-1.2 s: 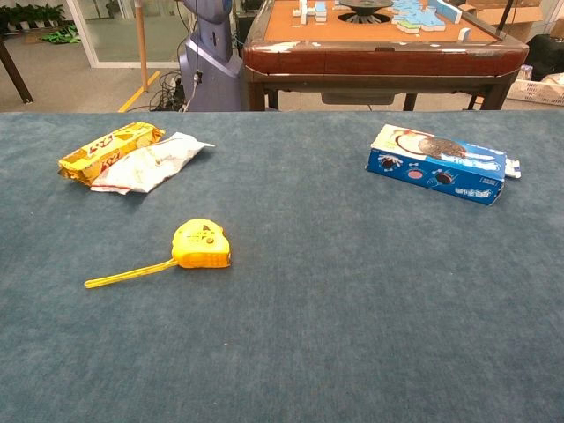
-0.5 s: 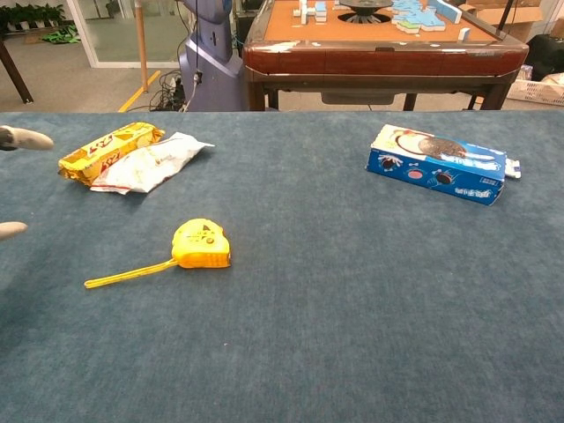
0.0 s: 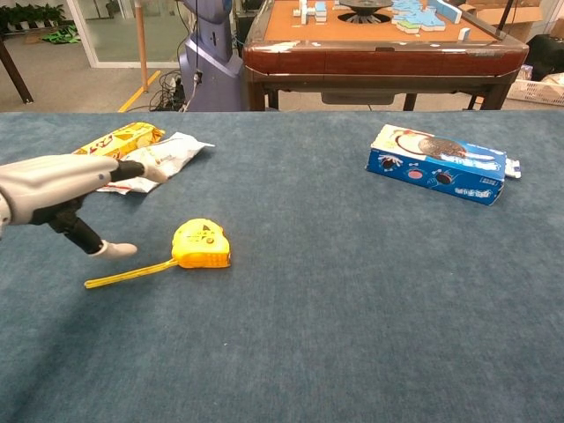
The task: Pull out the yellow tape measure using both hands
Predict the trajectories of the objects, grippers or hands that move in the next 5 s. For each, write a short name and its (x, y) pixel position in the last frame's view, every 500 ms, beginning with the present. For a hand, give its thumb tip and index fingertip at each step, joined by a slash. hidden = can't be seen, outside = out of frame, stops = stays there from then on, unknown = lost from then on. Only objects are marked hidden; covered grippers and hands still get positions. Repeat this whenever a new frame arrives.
yellow tape measure: (201, 245) (201, 245) (201, 244) (202, 241) (203, 240) (202, 218) (196, 166) (195, 119) (201, 102) (209, 101) (215, 106)
left robot hand: (135, 249)/(166, 179) (187, 261)/(218, 197) (189, 264)/(217, 207) (191, 262)/(215, 213) (198, 261)/(217, 219) (199, 239)/(213, 197) (194, 185)/(201, 143) (193, 135)/(193, 96) (199, 117)/(196, 78) (208, 116)/(205, 78) (215, 121)/(212, 83)
right robot hand: outside outside outside outside outside outside outside (392, 82)/(395, 4) (293, 91)/(298, 11) (254, 94)/(263, 17) (242, 100)/(251, 33)

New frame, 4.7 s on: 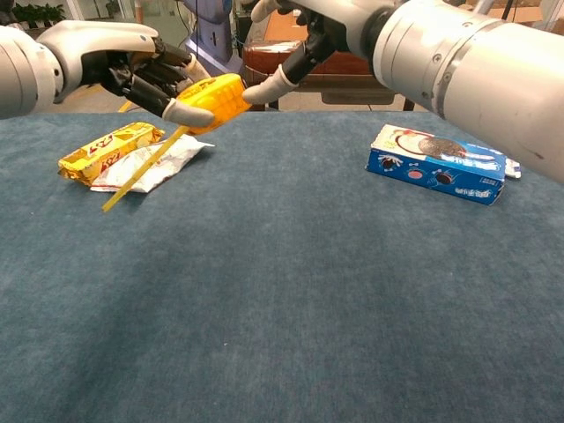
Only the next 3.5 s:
yellow tape measure: (213, 103) (215, 107) (208, 112) (205, 111) (204, 111) (202, 117) (180, 131) (146, 157)
left robot hand: (212, 118)/(210, 79) (215, 123)/(212, 85) (208, 128)/(205, 89) (204, 127)/(201, 89) (204, 127)/(201, 89) (201, 133)/(198, 94) (177, 147)/(176, 110) (141, 171)/(142, 135)
right robot hand: (245, 96)/(255, 19) (243, 99)/(252, 36) (251, 87)/(264, 29) (261, 66)/(254, 41) (266, 59)/(261, 53) (270, 55)/(270, 48) (305, 19)/(305, 13) outside

